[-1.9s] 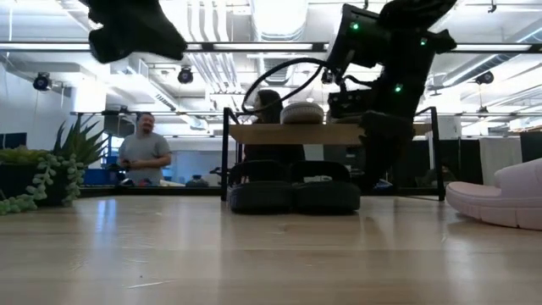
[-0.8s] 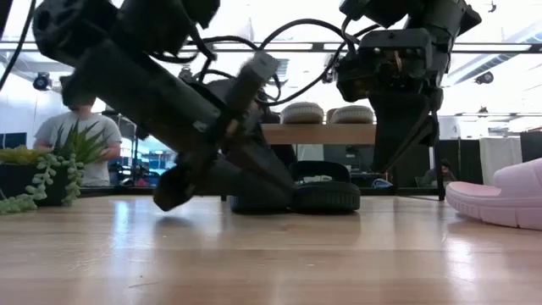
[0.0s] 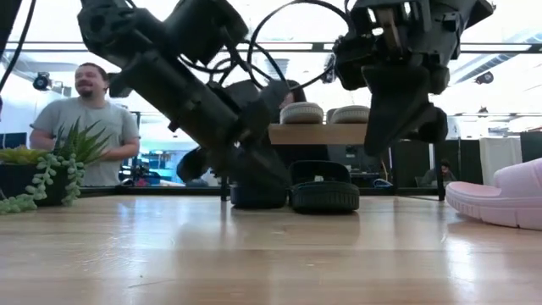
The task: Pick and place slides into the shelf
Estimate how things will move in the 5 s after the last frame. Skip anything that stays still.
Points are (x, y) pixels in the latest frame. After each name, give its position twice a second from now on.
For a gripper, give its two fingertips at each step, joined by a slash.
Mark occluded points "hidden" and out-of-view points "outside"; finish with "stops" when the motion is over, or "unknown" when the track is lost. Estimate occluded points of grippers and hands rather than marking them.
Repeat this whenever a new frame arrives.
black slide sandal: (324, 189) (324, 189) (316, 187) (313, 186) (313, 186) (313, 186) (313, 186) (313, 186) (312, 186) (308, 186) (307, 186)
robot's left gripper: (283, 182)/(290, 177) (237, 138)/(243, 132) (231, 145)/(237, 139) (233, 159)/(239, 153) (266, 192)/(272, 188) (264, 196)/(271, 195) (271, 163)/(276, 160) (235, 129)/(240, 124) (230, 122)/(234, 117) stops
robot's right gripper: (369, 153)/(369, 153) (341, 200)/(341, 201) (323, 201)/(323, 201) (324, 170)/(324, 170) (338, 131)/(338, 131) (342, 129)/(342, 129) (349, 137)/(349, 137) (332, 181)/(332, 181) (320, 186)/(320, 186) (311, 184)/(311, 184) (369, 152)/(369, 152)

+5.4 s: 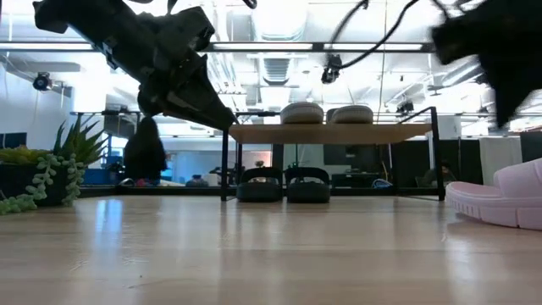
pink slide sandal: (505, 197) (505, 197) (485, 197) (463, 196) (442, 196) (440, 196) (440, 196) (440, 196) (440, 196) (443, 191) (449, 178)
pink slide sandal: hidden hidden hidden hidden (456, 175) (452, 182) (447, 187) (447, 187) (447, 187) (447, 187) hidden
robot's left gripper: (230, 125)/(234, 120) (221, 136)/(225, 132) stops
robot's right gripper: (497, 128)/(498, 129) outside outside/(524, 161) (460, 164)/(460, 163) (434, 162)/(434, 161) (431, 172)/(432, 167) (450, 168)/(449, 157) (491, 122)/(467, 124) (411, 124)/(408, 124) (381, 179)/(381, 178) (389, 190)/(389, 189)

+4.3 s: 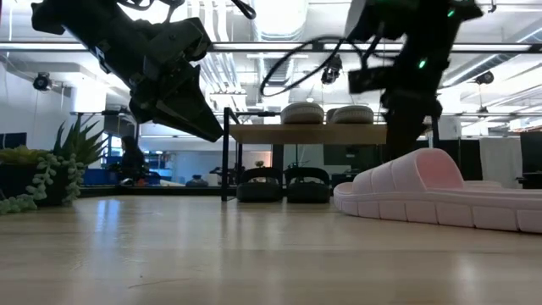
pink slide sandal: (440, 196) (447, 182) (451, 175) (442, 191) (440, 195) (440, 195) (428, 160) (412, 137) (380, 168) (379, 180) (383, 186)
robot's right gripper: (388, 165)/(388, 164) (384, 195)/(384, 195) (404, 188)/(404, 188) (395, 140)/(395, 140) (463, 135)/(442, 133) (445, 165)/(417, 153) (417, 167)/(415, 166) (385, 137)/(385, 136) (377, 158)/(377, 158) (384, 177)/(386, 170) (397, 155)/(399, 147)

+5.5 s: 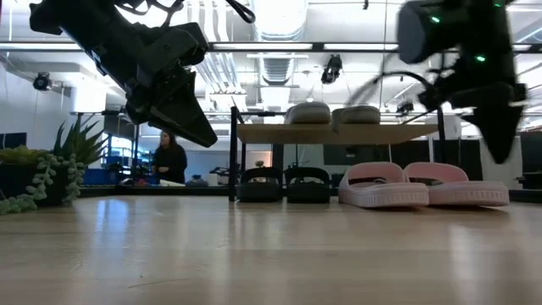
pink slide sandal: (383, 186) (383, 186) (383, 186) (383, 186) (383, 186) (383, 186) (366, 185) (357, 184) stops
pink slide sandal: (449, 187) (449, 187) (449, 187) (437, 187) (425, 186) (412, 186) stops
robot's left gripper: (215, 143)/(218, 140) (230, 142)/(235, 136) (246, 129)/(251, 123) (241, 138)/(245, 132) (239, 140)/(244, 134) (239, 141)/(243, 135) (237, 143)/(241, 137) (236, 143)/(240, 138) (249, 125)/(252, 118) (258, 61)/(261, 51) outside
robot's right gripper: (500, 163)/(504, 159) (517, 180)/(531, 180) (512, 181)/(520, 183) (480, 209)/(487, 209) (445, 191)/(453, 190) (433, 175)/(441, 179) (390, 201)/(397, 202) (364, 187)/(370, 186) (337, 165)/(342, 168) (273, 89)/(276, 94) (271, 29)/(274, 34)

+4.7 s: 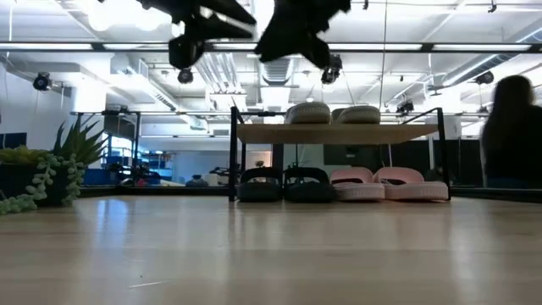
robot's left gripper: (249, 33)/(251, 23) outside outside outside outside outside (113, 30)/(105, 21) (114, 59)/(106, 50) (114, 74)/(107, 65) stops
robot's right gripper: (259, 54)/(262, 60) (277, 10)/(280, 15) outside outside/(396, 0) outside outside (456, 0)/(450, 8) (441, 30)/(437, 37) (441, 51)/(437, 57) (442, 64)/(438, 69) (442, 63)/(438, 68)

